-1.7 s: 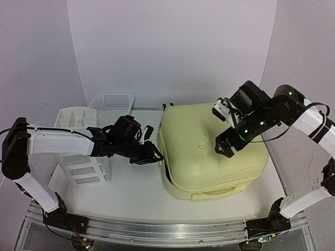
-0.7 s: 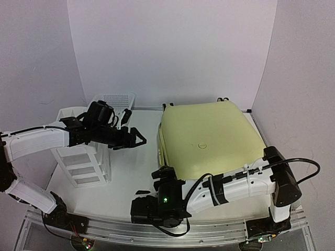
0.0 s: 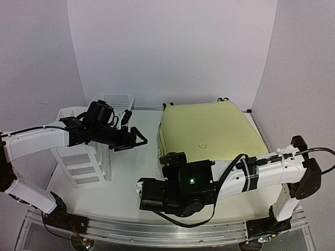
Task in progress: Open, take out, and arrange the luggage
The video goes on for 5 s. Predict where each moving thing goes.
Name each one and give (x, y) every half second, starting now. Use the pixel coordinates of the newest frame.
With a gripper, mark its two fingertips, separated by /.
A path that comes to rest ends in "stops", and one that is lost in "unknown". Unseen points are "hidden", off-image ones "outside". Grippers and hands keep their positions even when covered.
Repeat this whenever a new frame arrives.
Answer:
pale yellow suitcase: (210, 150) (210, 150) (211, 149) (211, 148) (212, 147) (213, 146) (216, 144) (217, 142) (217, 141) stops
robot's left gripper: (134, 145)/(146, 141) (134, 146)/(147, 142) (135, 145)/(148, 141) (139, 147)/(150, 142) (147, 154)/(154, 148) (162, 151)/(172, 144) (168, 144)/(179, 137) (174, 136)/(186, 129) (178, 130)/(190, 123) (179, 129)/(190, 121) (144, 140)/(161, 135)
robot's right gripper: (177, 179)/(171, 154) (180, 187)/(171, 164) (179, 192)/(171, 170) (180, 181)/(174, 156) (181, 174)/(177, 149) (186, 163)/(186, 136) (184, 161)/(193, 133) (181, 150)/(196, 122) (184, 140)/(183, 114) (197, 125)/(196, 104) (203, 117)/(200, 105)

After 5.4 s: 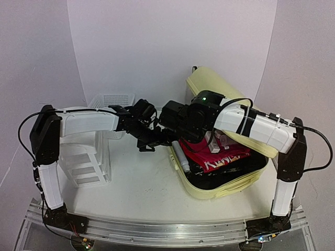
pale yellow suitcase: (221, 138) (232, 137) (242, 135) stops
white drawer organizer: (81, 146) (81, 146) (81, 146) (81, 146) (81, 146) (81, 146) (81, 146) (81, 146) (81, 146) (82, 147) (87, 151)
translucent plastic cup: (230, 140) (235, 138) (240, 137) (240, 137) (238, 137) (235, 138) (234, 138) (232, 138) (232, 138) hidden hidden
robot's left gripper: (155, 150)/(171, 145) (170, 143)/(182, 140) (181, 136)/(192, 134) (182, 137)/(195, 136) (174, 141)/(186, 141) (165, 140)/(176, 142) (161, 140)/(175, 142) (150, 114)/(167, 116) (86, 113)/(101, 114) (94, 127)/(105, 127) (105, 133)/(113, 133)
robot's right gripper: (213, 109)/(212, 96) (247, 91)/(251, 78) (276, 90)/(283, 79) (288, 91)/(303, 74) (293, 87)/(312, 70) (297, 88)/(317, 73) (274, 106)/(296, 96) (224, 154)/(242, 152) (217, 153)/(235, 153) (213, 153)/(231, 154) (195, 159)/(214, 156)

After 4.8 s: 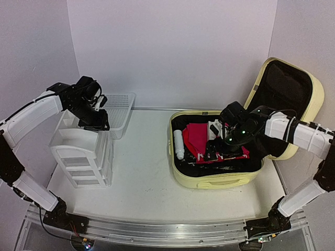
white drawer organizer: (83, 149) (92, 155) (93, 153) (95, 152) (97, 153) (98, 157) (97, 156) (100, 159) (102, 161) stops
robot's left gripper: (101, 129)/(109, 130) (111, 136)/(121, 135) (103, 122)/(117, 120) (62, 127)/(78, 118) (80, 136)/(88, 122) (82, 136)/(88, 123) (80, 136)/(87, 124) (74, 145)/(84, 132) (81, 143)/(86, 132) (70, 147)/(81, 136) (75, 141)/(82, 133)
robot's right gripper: (205, 159)/(223, 157) (175, 157)/(194, 154) (155, 155)/(174, 156) (139, 159)/(156, 161) (138, 158)/(156, 160) (127, 153)/(141, 163) (128, 135)/(141, 148) (144, 136)/(159, 146) (141, 137)/(157, 146) (136, 141)/(152, 149) (129, 151)/(144, 154)

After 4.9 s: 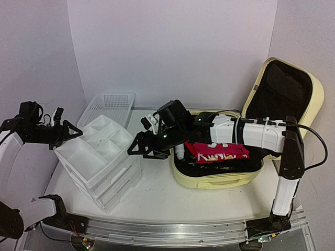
white drawer organizer: (100, 162) (106, 158) (113, 153) (119, 149) stops
robot's left gripper: (75, 141)/(82, 133) (80, 139)/(84, 130) (91, 141)/(97, 130) (61, 130)/(72, 123) (90, 139)/(90, 139) (100, 146)/(100, 146) (90, 149)/(94, 145) (71, 126)/(81, 118) (88, 127)/(98, 124) (97, 127)/(105, 125) (99, 125)/(103, 125)
robot's right gripper: (129, 152)/(144, 156) (128, 136)/(139, 140) (135, 124)/(142, 125) (142, 123)/(147, 123) (142, 124)/(146, 124) (141, 124)/(146, 124) (141, 122)/(153, 125) (167, 115)/(185, 124) (149, 138)/(169, 145) (148, 145)/(168, 154) (145, 144)/(165, 155)

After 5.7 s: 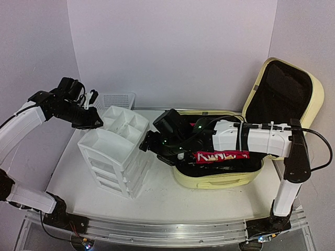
robot's left gripper: (99, 124)/(102, 124) (96, 125)/(98, 125) (93, 125)/(95, 125) stops
robot's right gripper: (141, 147)/(159, 157) (142, 149)/(159, 157) (152, 160)/(173, 161) (135, 148)/(154, 154) (135, 150)/(150, 156) (144, 151)/(156, 153) (154, 150)/(165, 150) (153, 151)/(171, 148) (164, 136)/(189, 128) (229, 120)/(248, 129) (237, 126)/(246, 138)

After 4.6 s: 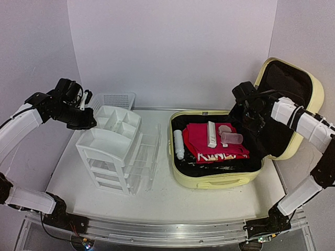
translucent plastic cup: (232, 138) (232, 138) (231, 138) (231, 137) (224, 133) (182, 130) (149, 137) (141, 147) (140, 148) hidden hidden
robot's right gripper: (236, 116)/(253, 129) (235, 128)/(242, 140) (232, 133)/(237, 142) (229, 135)/(234, 144) (229, 127)/(235, 135) (166, 123)/(175, 130) (145, 133)/(156, 139) (139, 133)/(154, 141) (171, 132)/(188, 135) (150, 151)/(167, 154) (136, 149)/(153, 152)

